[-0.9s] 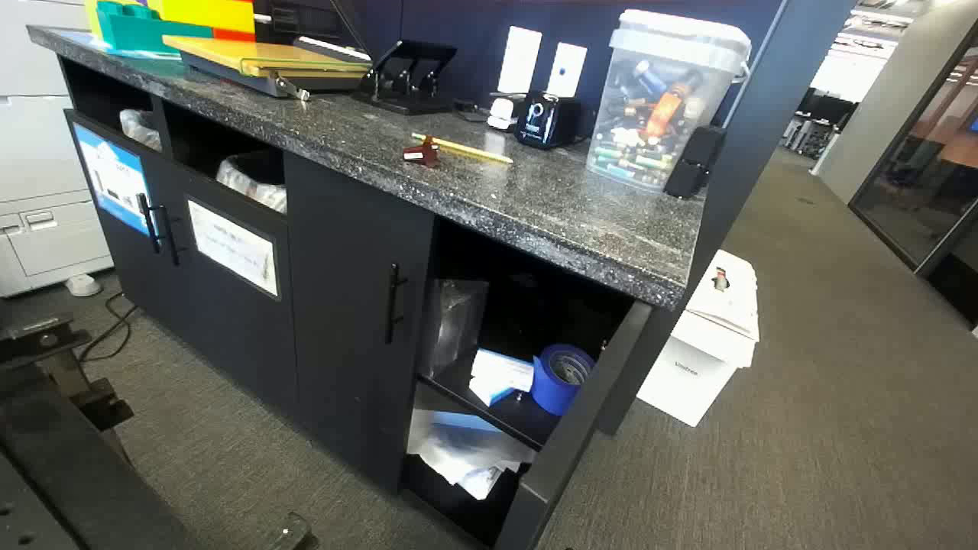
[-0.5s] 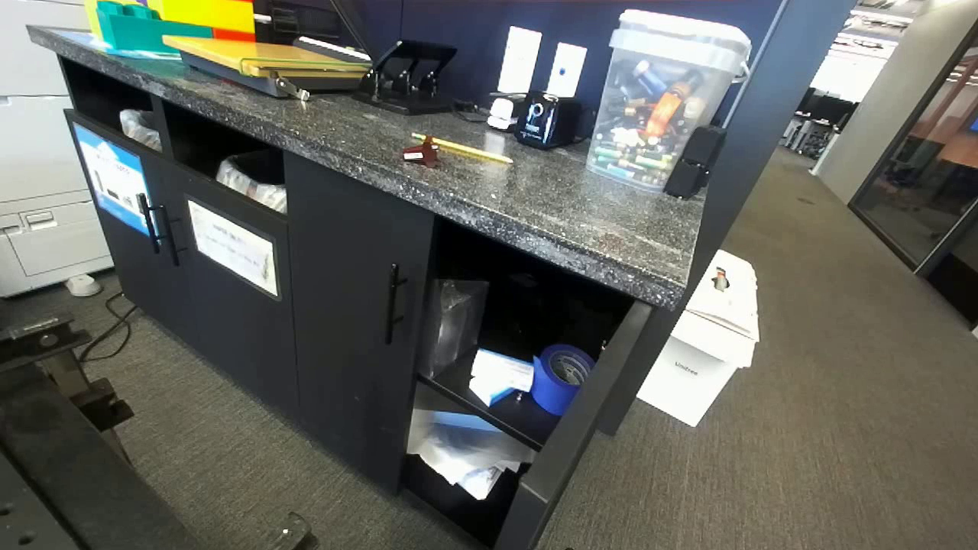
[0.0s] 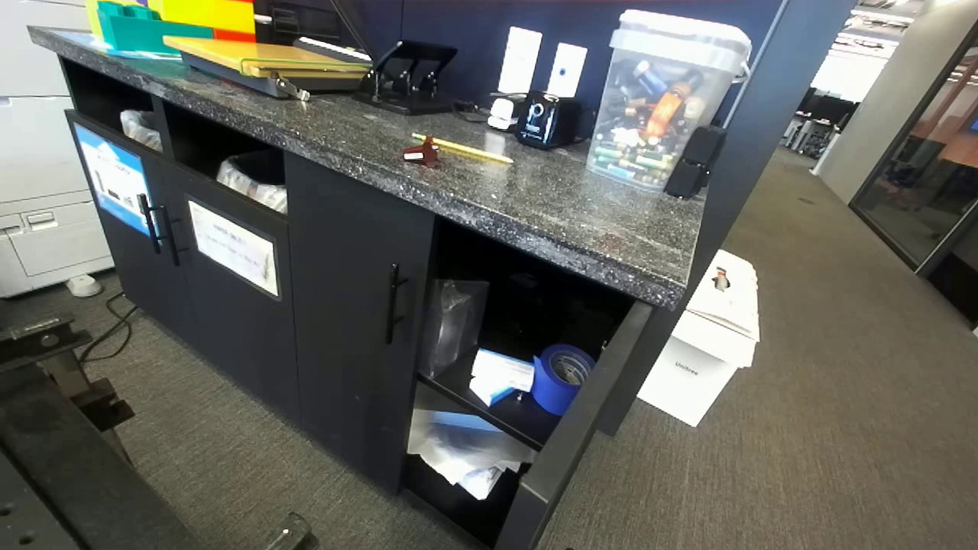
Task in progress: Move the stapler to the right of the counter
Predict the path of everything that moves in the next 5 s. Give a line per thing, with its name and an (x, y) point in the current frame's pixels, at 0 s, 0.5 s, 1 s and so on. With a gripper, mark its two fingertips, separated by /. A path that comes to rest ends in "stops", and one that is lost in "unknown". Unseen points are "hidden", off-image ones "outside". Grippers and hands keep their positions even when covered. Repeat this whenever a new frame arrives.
small dark red stapler: (422, 151) (422, 151) (422, 151) (422, 151) (422, 151) (423, 149) (439, 142) (547, 122) (636, 161) (603, 211) (607, 212)
gripper: outside (411, 47)/(367, 21) (434, 121)/(401, 97) (430, 158)/(403, 137) (429, 155)/(404, 135) (437, 164)/(424, 153) (442, 152)/(434, 146) (574, 136)/(565, 131) (661, 178)/(650, 171) (616, 230)/(609, 222) (621, 228)/(606, 212)

